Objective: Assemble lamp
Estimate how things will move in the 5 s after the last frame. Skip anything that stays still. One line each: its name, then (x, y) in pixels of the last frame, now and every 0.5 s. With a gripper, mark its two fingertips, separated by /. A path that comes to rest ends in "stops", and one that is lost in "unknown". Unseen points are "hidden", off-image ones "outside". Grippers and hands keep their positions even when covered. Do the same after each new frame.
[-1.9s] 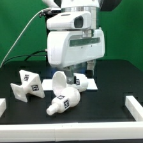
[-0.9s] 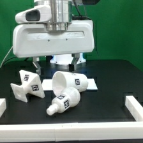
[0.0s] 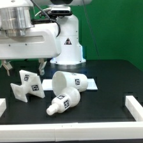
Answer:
white lamp base: (29, 86) (29, 86) (29, 86) (29, 86) (29, 86) (29, 86) (29, 86) (29, 84) (34, 72) (52, 61) (73, 68)
gripper: (13, 75)/(37, 75) (3, 79)/(24, 79) (1, 83)/(22, 83) (1, 83)/(18, 85) (5, 84)/(20, 86) (7, 85)/(21, 88) (12, 89)/(26, 92) (13, 89)/(24, 91) (7, 75)/(19, 74) (24, 56)/(40, 54) (37, 53)/(57, 50)

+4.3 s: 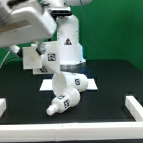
white lamp base: (44, 58) (65, 65) (86, 72) (95, 78) (111, 87) (115, 96) (115, 109) (121, 113) (120, 114) stops
gripper: (18, 57)/(34, 54) (21, 58)/(38, 55) (68, 56)/(92, 54) (73, 60)/(97, 57) (97, 69)/(121, 68) (103, 78)/(127, 76) (102, 93)/(125, 93) (111, 99)/(134, 99) (106, 100)/(134, 99) (103, 91)/(133, 91) (95, 79)/(127, 78)

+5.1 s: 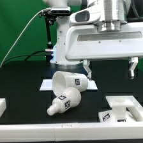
white lamp bulb: (66, 101) (66, 101) (66, 101) (66, 101) (66, 101) (66, 101) (66, 101) (67, 101) (65, 101) (56, 98) (46, 96)
gripper: (95, 79)/(126, 78) (75, 80)/(103, 80) (68, 83)/(90, 83) (76, 86)/(92, 80) (78, 91)/(77, 84) (77, 92)/(68, 84) (74, 97)/(59, 87) (71, 101)/(56, 89) (70, 110)/(57, 97) (65, 109)/(56, 100) (57, 107)/(51, 100)

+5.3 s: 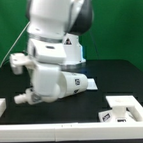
white lamp bulb: (40, 94) (41, 92) (28, 83) (27, 84) (26, 90) (30, 96) (29, 97) (27, 98) (26, 98) (27, 98) (28, 98)
gripper: (37, 100)/(34, 94) (31, 95)/(34, 91) (15, 84)/(25, 82) (16, 84)/(28, 83) (16, 86)/(28, 86) (23, 95)/(35, 94) (22, 96)/(34, 96) (18, 96)/(39, 96) (16, 97)/(40, 96) (16, 97)/(40, 96) (19, 91)/(43, 89)

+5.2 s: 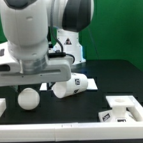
white lamp bulb: (29, 98) (34, 97) (32, 98) (30, 98) (28, 98) (44, 77) (55, 65) (73, 63) (99, 58) (111, 62) (123, 68)
gripper: (19, 90)/(45, 88) (18, 92)/(43, 89) (18, 95)/(42, 93) (15, 100)/(40, 98) (17, 102)/(37, 100) (32, 81)/(54, 79) (44, 67)/(67, 67) (73, 58)/(98, 57) (87, 55)/(113, 54) (98, 59)/(125, 57) (108, 64)/(134, 61)

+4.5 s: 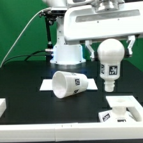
white lamp bulb: (111, 62) (123, 68) (123, 72) (121, 77) (122, 79) (123, 80) (123, 80) (122, 80) (121, 80) stops
gripper: (98, 59)/(125, 57) (108, 64)/(134, 61) (113, 69)/(139, 67) (109, 72)/(134, 70) (110, 78)/(135, 76) (109, 78)/(139, 76) (110, 75)/(140, 73) (111, 76)/(142, 73) (104, 76)/(134, 73) (107, 75)/(133, 74) (113, 73)/(134, 76)

